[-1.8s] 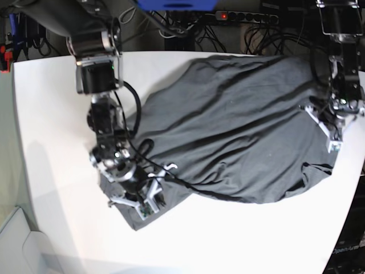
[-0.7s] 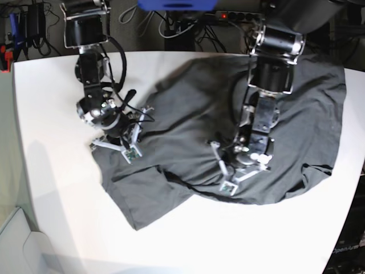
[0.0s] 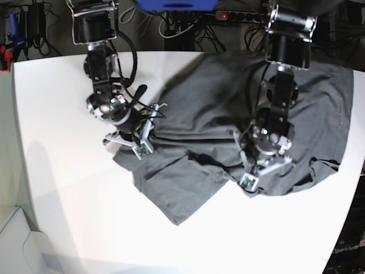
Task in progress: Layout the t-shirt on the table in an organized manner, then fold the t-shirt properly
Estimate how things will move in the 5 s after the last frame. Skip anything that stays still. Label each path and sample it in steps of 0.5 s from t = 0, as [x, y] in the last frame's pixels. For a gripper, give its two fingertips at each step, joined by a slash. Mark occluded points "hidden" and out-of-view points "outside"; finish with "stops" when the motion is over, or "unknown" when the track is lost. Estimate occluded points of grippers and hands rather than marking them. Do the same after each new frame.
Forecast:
robot's left gripper: [255, 155]/[255, 155] [235, 178]/[219, 171] [228, 174]/[194, 160] [210, 178]/[181, 156] [218, 186]/[192, 161] [214, 178]/[190, 152] [206, 166]/[200, 159] [223, 204]/[220, 202] [255, 204]/[252, 204] [228, 214]/[225, 214] [184, 190]/[181, 188]

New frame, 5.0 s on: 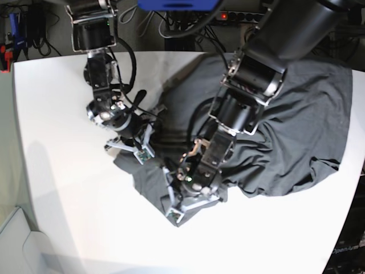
dark gray t-shirt: [248, 130] [248, 130] [246, 131] [245, 132] [244, 132] [236, 132] [215, 131] [206, 126] [217, 121] [227, 118] [227, 118]
robot's left gripper: [184, 190]/[181, 188] [198, 187]/[195, 186] [269, 207]/[266, 208] [282, 196]/[279, 197] [259, 166]/[255, 166] [276, 135]/[272, 135] [288, 150]/[285, 150] [285, 147]/[282, 147] [314, 138]/[311, 138] [317, 140]/[314, 140] [317, 140]/[314, 140]
robot's right gripper: [156, 137]/[152, 139] [155, 137]/[152, 139] [154, 135]/[151, 137] [153, 138]/[149, 141] [149, 169]/[145, 171] [154, 162]/[150, 164] [106, 155]/[102, 156] [99, 124]/[95, 126] [89, 111]/[85, 113] [140, 162]/[137, 165] [158, 153]/[155, 156]

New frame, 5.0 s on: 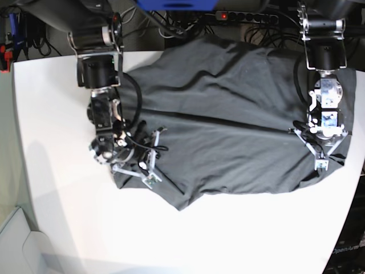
dark gray t-shirt: [227, 118] [226, 119] [226, 119] [226, 119] [226, 119] [226, 120] [226, 120] [226, 120] [232, 117] [242, 115] [244, 114]
robot's left gripper: [317, 140]/[314, 140] [318, 140]/[315, 139] [318, 139]/[315, 139] [318, 140]/[315, 139] [321, 140]/[318, 140] [323, 141]/[320, 140] [325, 142]/[322, 142] [328, 160]/[325, 160] [317, 163]/[314, 163] [265, 168]/[262, 167] [220, 186]/[217, 186]
robot's right gripper: [158, 153]/[155, 156] [154, 185]/[151, 186] [146, 199]/[142, 201] [180, 167]/[177, 170] [173, 182]/[169, 184] [144, 195]/[140, 197] [125, 204]/[121, 205] [134, 171]/[131, 172] [135, 136]/[131, 139] [153, 111]/[150, 115] [154, 109]/[151, 113]

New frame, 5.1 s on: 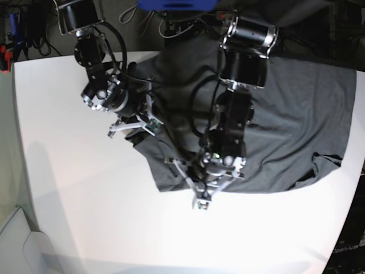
dark gray t-shirt: [244, 114] [244, 114] [245, 117] [245, 118] [245, 119] [245, 120] [246, 121] [241, 121] [224, 127] [210, 131] [204, 130]
robot's left gripper: [200, 179]/[197, 179] [211, 149]/[208, 148] [230, 150]/[227, 149] [232, 149]/[229, 148] [238, 150]/[235, 149] [240, 150]/[237, 148] [244, 149]/[241, 148] [235, 179]/[231, 178] [292, 144]/[289, 144] [293, 140]/[290, 139] [290, 145]/[287, 144]
robot's right gripper: [154, 110]/[152, 113] [150, 115]/[148, 119] [140, 158]/[137, 162] [172, 164]/[170, 168] [174, 163]/[171, 166] [135, 209]/[132, 211] [156, 169]/[153, 173] [164, 144]/[161, 147] [117, 167]/[114, 169] [99, 167]/[95, 169] [94, 166]/[91, 168]

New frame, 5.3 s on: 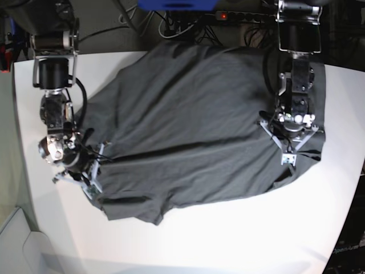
dark gray t-shirt: [201, 129] [192, 130] [192, 130] [193, 130] [195, 131] [195, 131] [194, 131] [194, 131] [192, 130] stops
robot's left gripper: [283, 135]/[280, 134] [271, 131]/[267, 130] [271, 142]/[267, 141] [283, 143]/[280, 142] [297, 162]/[294, 161] [308, 196]/[306, 197] [283, 186]/[280, 185] [276, 175]/[273, 175] [305, 187]/[302, 188] [320, 198]/[317, 199] [286, 156]/[283, 157]
robot's right gripper: [99, 169]/[95, 171] [163, 158]/[160, 161] [173, 135]/[170, 138] [170, 135]/[167, 138] [153, 135]/[150, 137] [149, 126]/[146, 129] [149, 125]/[146, 127] [149, 124]/[146, 127] [142, 118]/[139, 121] [141, 118]/[138, 121] [142, 123]/[139, 126]

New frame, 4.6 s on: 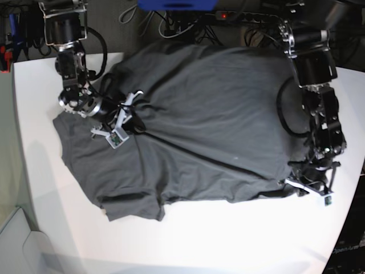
dark gray t-shirt: [190, 129] [190, 129] [187, 136] [184, 137] [182, 136] [186, 139] [208, 152] [218, 152] stops
robot's left gripper: [304, 194]/[301, 195] [284, 149]/[281, 150] [291, 177]/[288, 178] [315, 208]/[313, 209] [231, 189]/[227, 189] [204, 131]/[201, 130] [275, 157]/[272, 156] [244, 192]/[240, 192] [178, 156]/[175, 155] [178, 158]/[175, 157] [181, 158]/[178, 157]
robot's right gripper: [142, 119]/[139, 121] [142, 126]/[139, 128] [144, 151]/[141, 153] [130, 147]/[128, 150] [121, 150]/[117, 153] [81, 139]/[77, 142] [80, 111]/[76, 114] [98, 103]/[95, 106] [103, 100]/[99, 102] [114, 109]/[98, 120] [112, 121]/[96, 132]

